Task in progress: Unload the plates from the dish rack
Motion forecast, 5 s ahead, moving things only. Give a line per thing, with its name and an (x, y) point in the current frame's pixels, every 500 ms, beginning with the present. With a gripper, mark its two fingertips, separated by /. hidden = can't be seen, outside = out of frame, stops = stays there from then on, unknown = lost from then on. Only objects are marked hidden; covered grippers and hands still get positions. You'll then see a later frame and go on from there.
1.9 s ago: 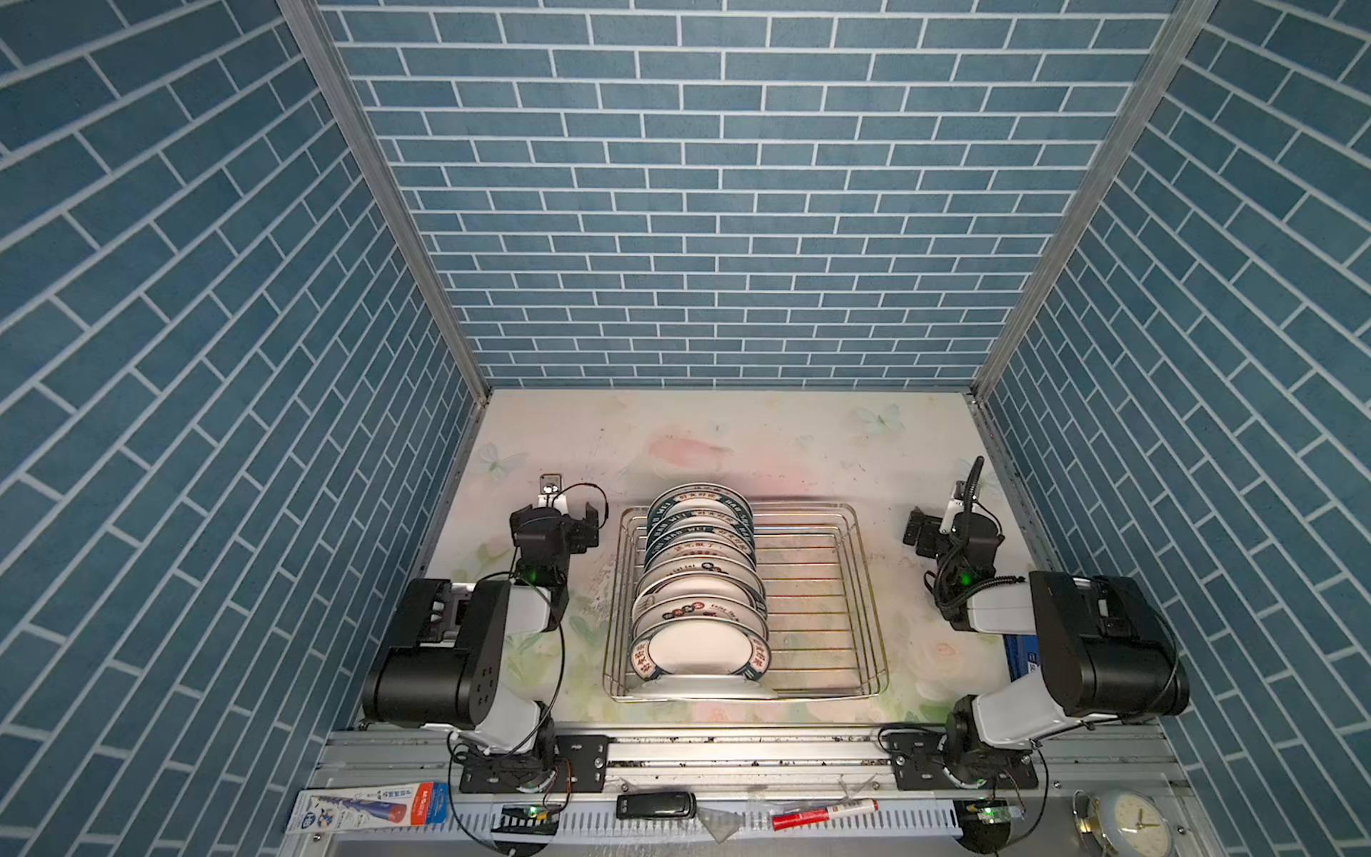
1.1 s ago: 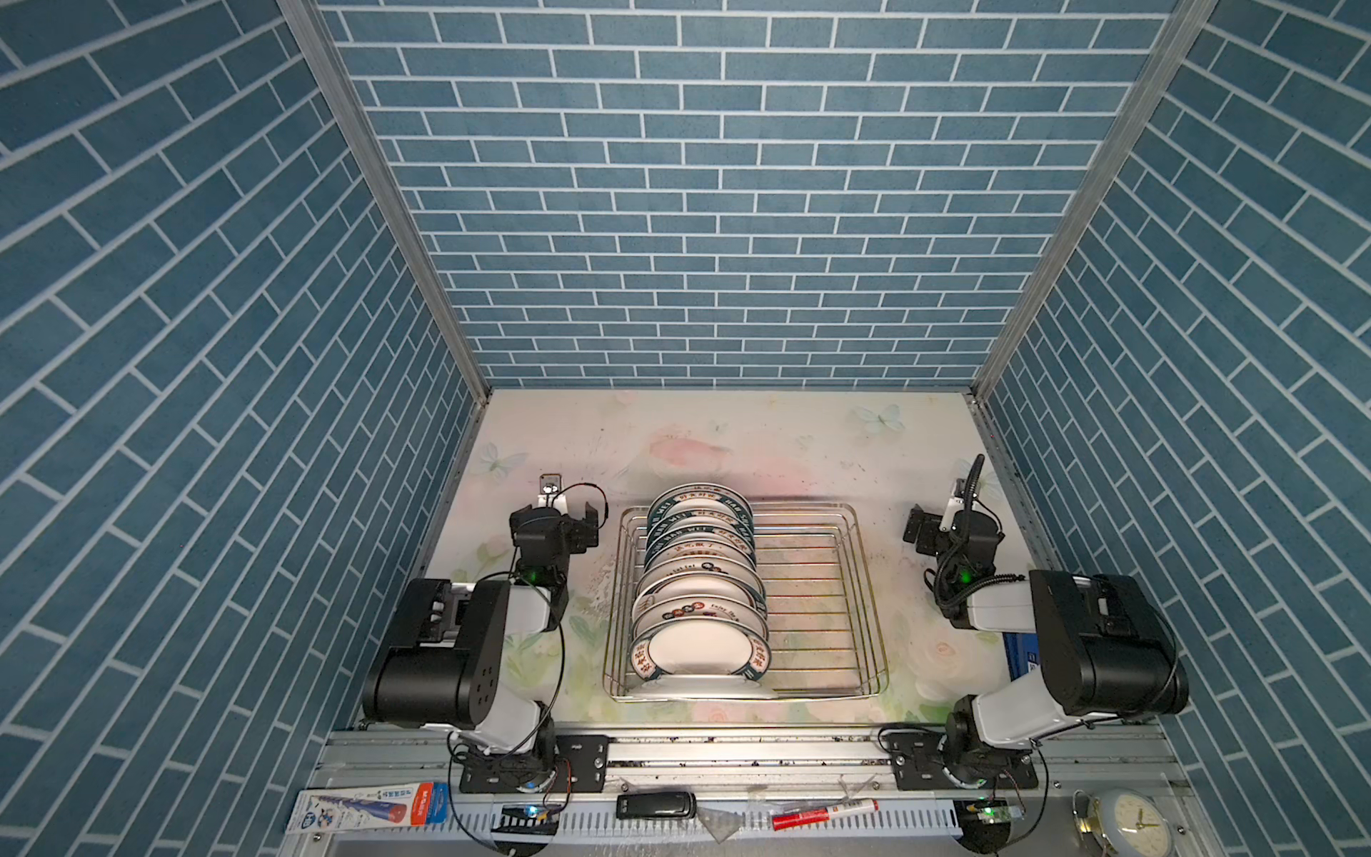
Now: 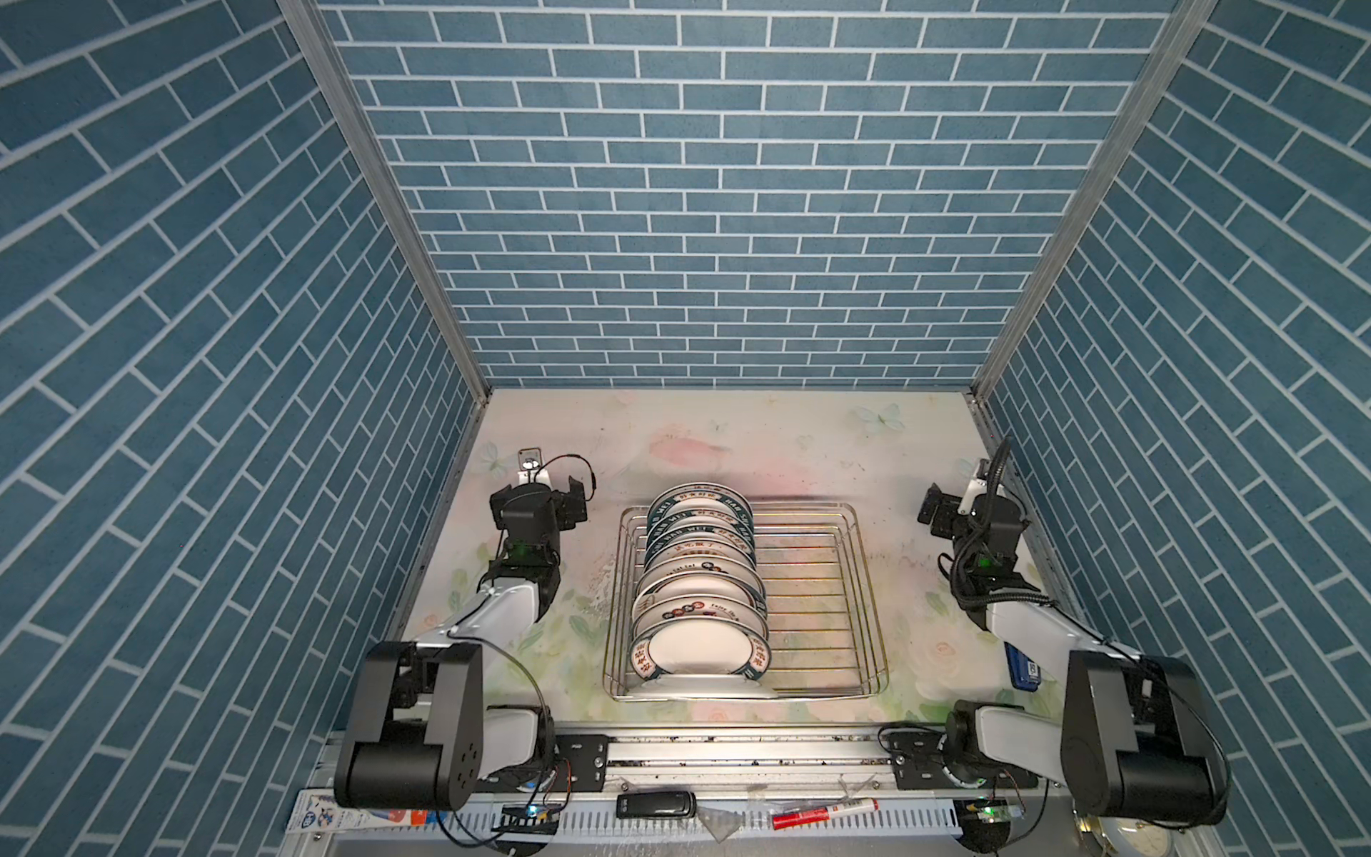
wire dish rack with plates: (743, 600) (743, 600) (743, 600) (743, 600) (743, 600) (743, 600) (743, 600) (743, 600) (742, 593) (739, 583) (742, 561)
plate with teal and red rings: (698, 683) (698, 683) (698, 683) (698, 683) (698, 683) (698, 683) (698, 683) (698, 683) (695, 674) (685, 656) (678, 613)
plate with lettered teal rim: (700, 651) (700, 651) (700, 651) (700, 651) (700, 651) (700, 651) (700, 651) (700, 651) (697, 643) (690, 628) (687, 589)
robot's left gripper: (514, 488)/(569, 481) (502, 505)/(558, 485) (518, 543)/(571, 517) (523, 553)/(576, 526) (522, 558)/(576, 531) (522, 560)/(576, 533) (524, 558)/(578, 531) (523, 546)/(577, 520) stops
robot's right gripper: (934, 488)/(990, 502) (889, 470)/(944, 472) (809, 517)/(853, 490) (794, 527)/(828, 493) (784, 527)/(810, 494) (781, 524)/(802, 496) (787, 515)/(805, 493) (791, 513)/(807, 496) (802, 509)/(814, 496) (811, 503)/(820, 494) (828, 496)/(837, 489)

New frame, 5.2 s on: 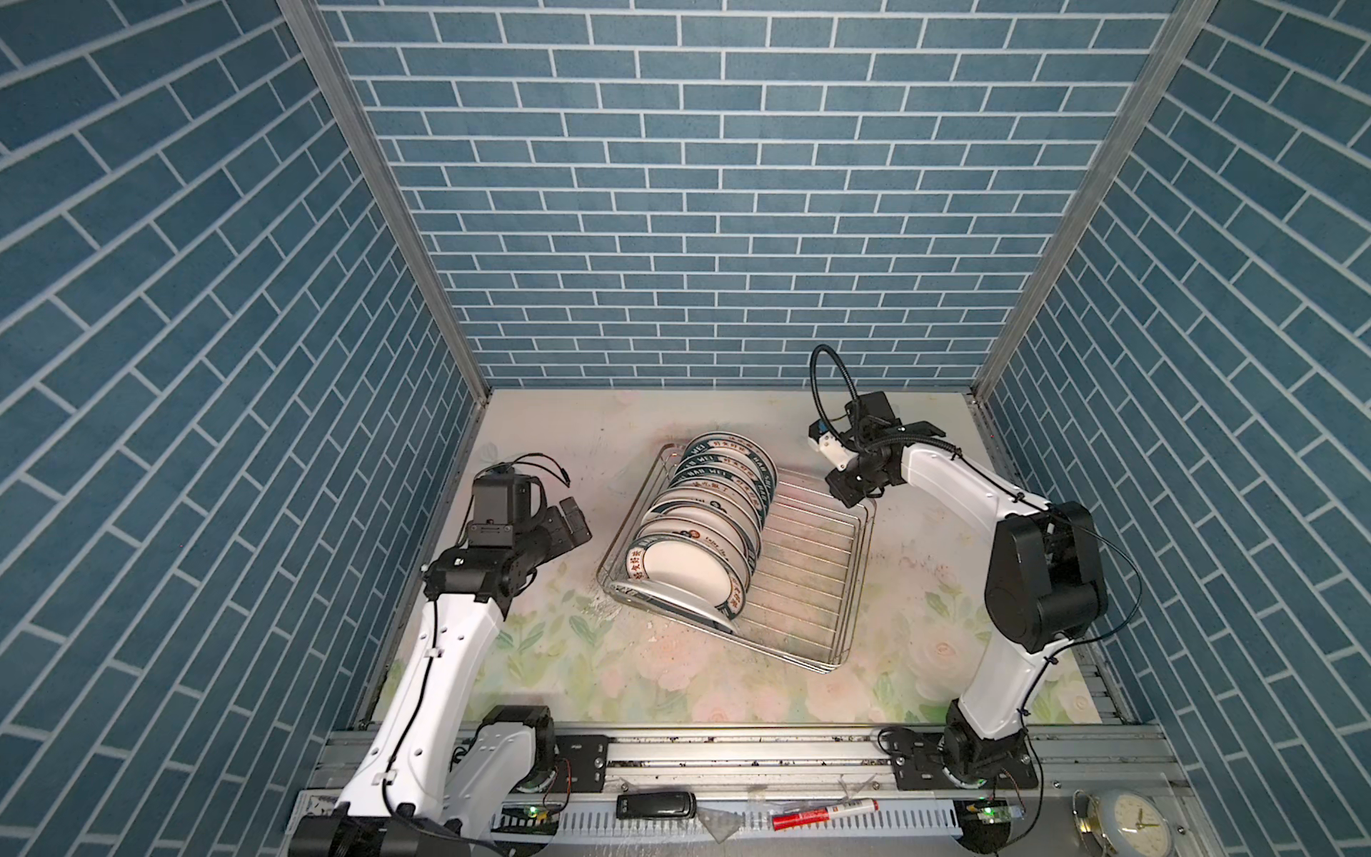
wire dish rack with plates: (743, 553) (758, 529) (775, 510) (786, 506) (812, 495) (819, 493) (826, 493) (845, 496) (861, 500) (874, 501) (874, 501)
plate with teal and red rings: (675, 596) (681, 553) (698, 523) (707, 512) (737, 495) (748, 493) (758, 494) (778, 498) (795, 500) (808, 501) (808, 501)
plate with lettered teal rim: (685, 574) (694, 538) (709, 510) (718, 499) (748, 484) (757, 482) (766, 483) (785, 488) (801, 489) (814, 491) (814, 491)
robot's right gripper: (834, 494)/(843, 487) (857, 488)/(865, 484) (875, 481)/(885, 477) (886, 479)/(895, 475) (914, 478)/(926, 474) (937, 484)/(956, 480) (950, 489)/(970, 486) (968, 502)/(989, 501) (986, 505)/(1012, 506) (998, 506)/(1031, 510) (982, 468)/(1024, 473)

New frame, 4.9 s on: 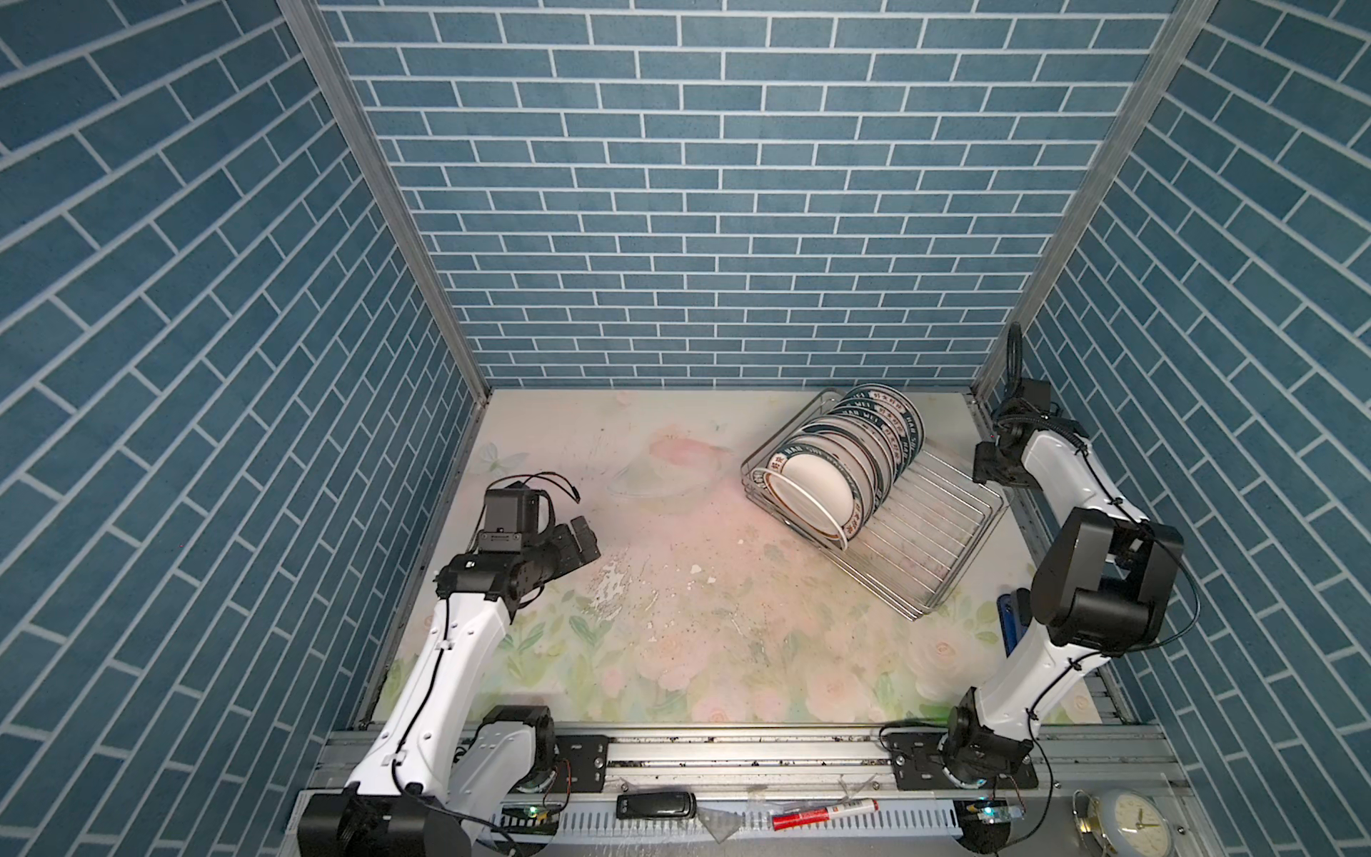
robot's right gripper: (987, 476)/(1028, 480) (957, 454)/(1000, 457) (910, 463)/(947, 460) (822, 518)/(847, 502) (808, 525)/(827, 510) (813, 509)/(824, 501) (810, 507)/(820, 500) (816, 502)/(822, 497) (819, 493)/(822, 490) (820, 489)/(822, 487) (817, 480)/(820, 478)

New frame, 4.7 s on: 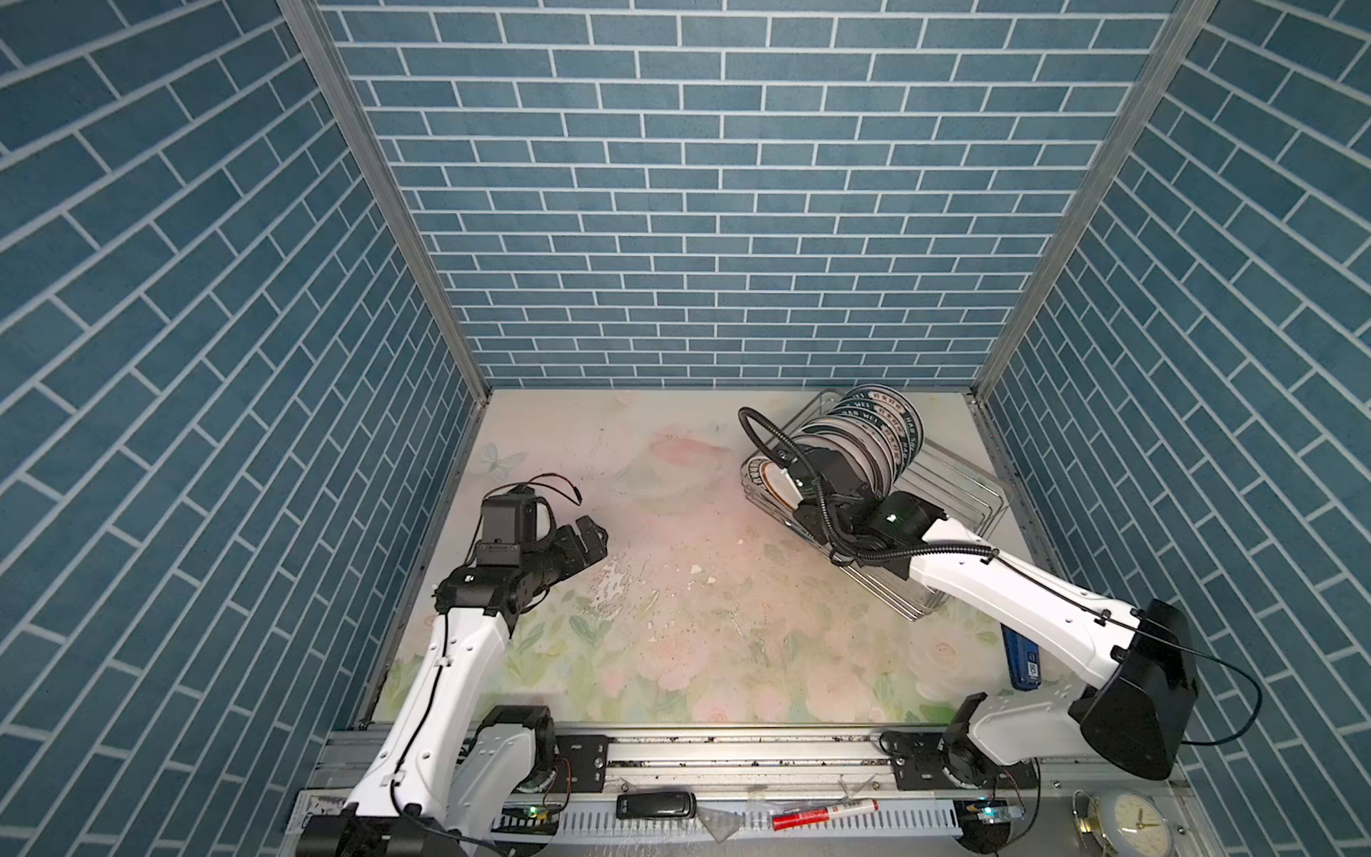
plate with teal and red rings: (808, 501) (797, 477) (786, 452) (769, 436) (725, 453) (681, 470) (663, 477) (655, 483) (653, 491) (651, 501) (622, 503)
robot's left gripper: (559, 561)/(606, 535) (560, 560)/(606, 533) (568, 544)/(612, 521) (581, 538)/(620, 518) (587, 527)/(623, 509) (602, 520)/(633, 502) (614, 513)/(631, 501) (619, 512)/(628, 506) (623, 511)/(627, 509) (619, 516)/(621, 514) (593, 519)/(595, 517)
robot's right gripper: (818, 487)/(821, 485) (823, 470)/(826, 467) (838, 443)/(842, 441) (812, 437)/(815, 436) (756, 458)/(758, 459) (722, 474)/(724, 476) (698, 487)/(700, 488) (692, 493)/(694, 494) (689, 502)/(695, 506) (686, 512)/(704, 519) (710, 505)/(733, 506)

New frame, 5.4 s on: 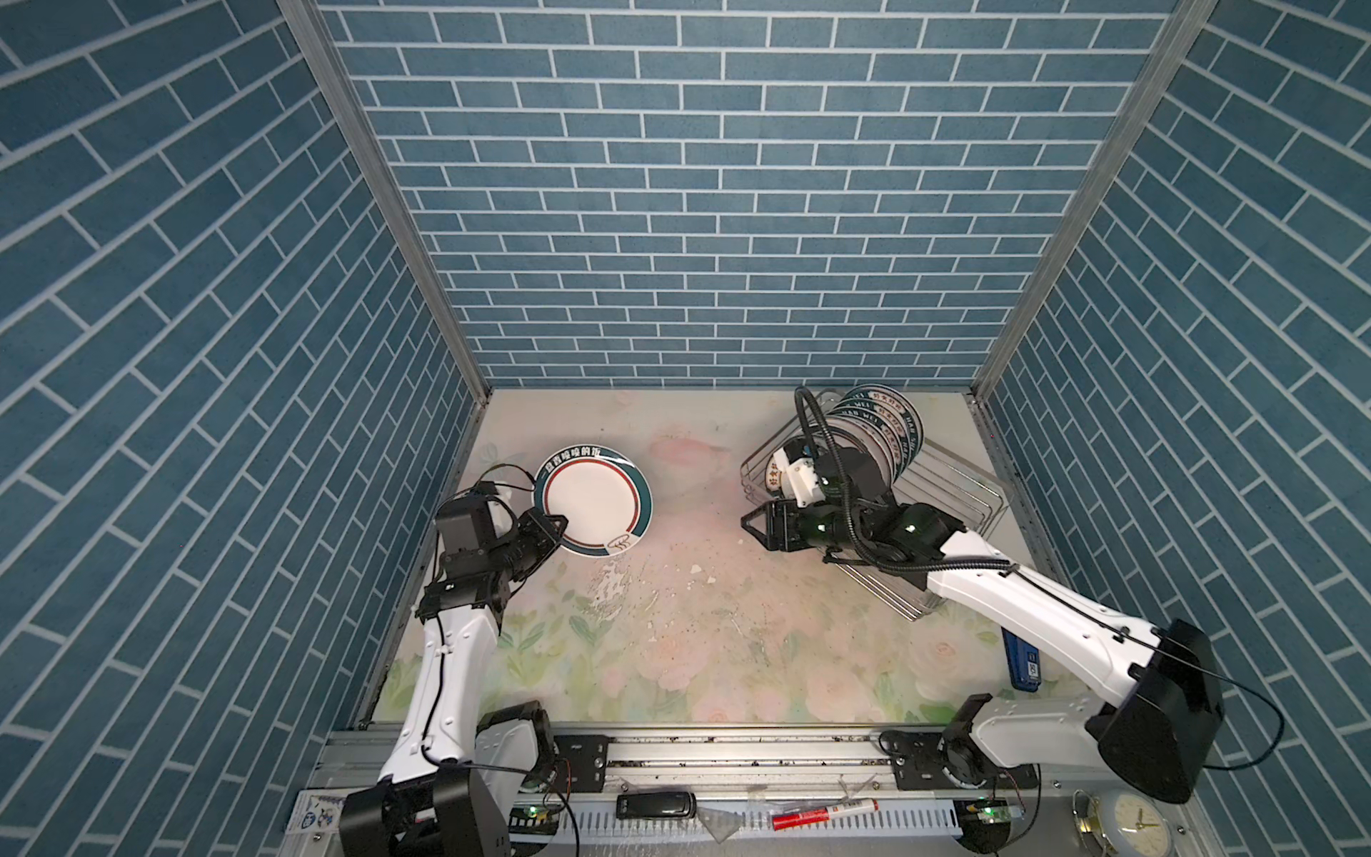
plate with teal and red rings: (591, 501) (572, 510) (562, 521) (558, 526) stops
robot's left gripper: (564, 521)/(566, 519) (546, 532)/(548, 529) (535, 548)/(537, 545) (533, 549)/(536, 544) (531, 558)/(538, 547) (527, 573)/(542, 550) (514, 580)/(541, 541) (499, 579)/(531, 536) (533, 551)/(574, 523) (593, 539)/(641, 528) (606, 538)/(653, 531)
robot's right gripper: (742, 523)/(768, 519) (799, 532)/(836, 525) (831, 530)/(869, 528) (831, 531)/(869, 529) (831, 531)/(870, 529) (831, 532)/(870, 528) (834, 533)/(873, 529) (840, 500)/(877, 491) (825, 482)/(856, 471) (826, 482)/(855, 472) (826, 482)/(846, 475)

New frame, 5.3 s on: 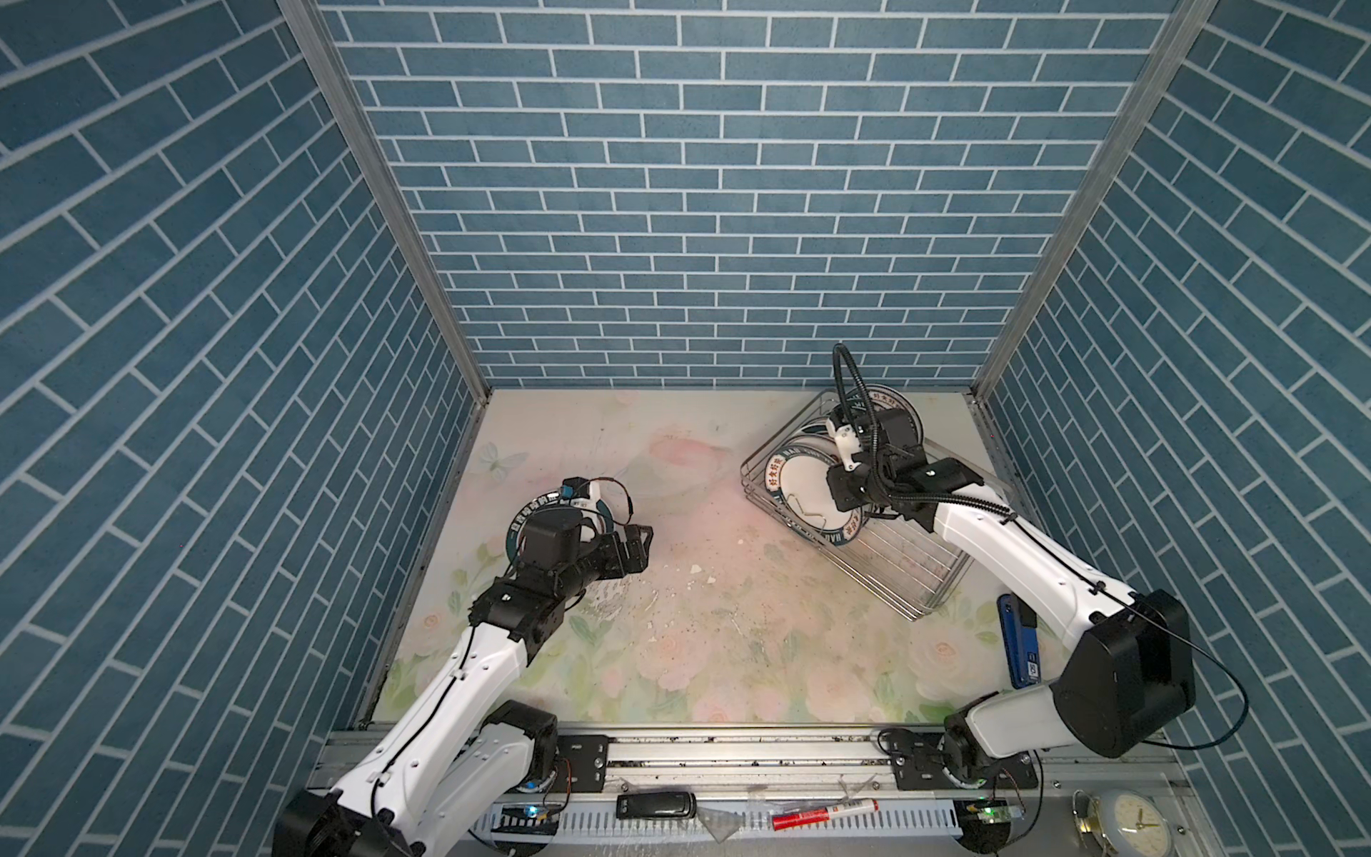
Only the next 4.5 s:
plate with lettered teal rim: (814, 491) (814, 491) (812, 491) (813, 491) (818, 485) (826, 477) (837, 461) (818, 458) (779, 467) (739, 476)
robot's right gripper: (827, 481)/(843, 476) (828, 477)/(838, 474) (831, 476)/(836, 474) (835, 477)/(838, 475) (845, 474)/(849, 472) (857, 465)/(861, 464) (871, 456)/(875, 455) (874, 449)/(877, 449) (818, 456)/(820, 457) (779, 481)/(781, 482)

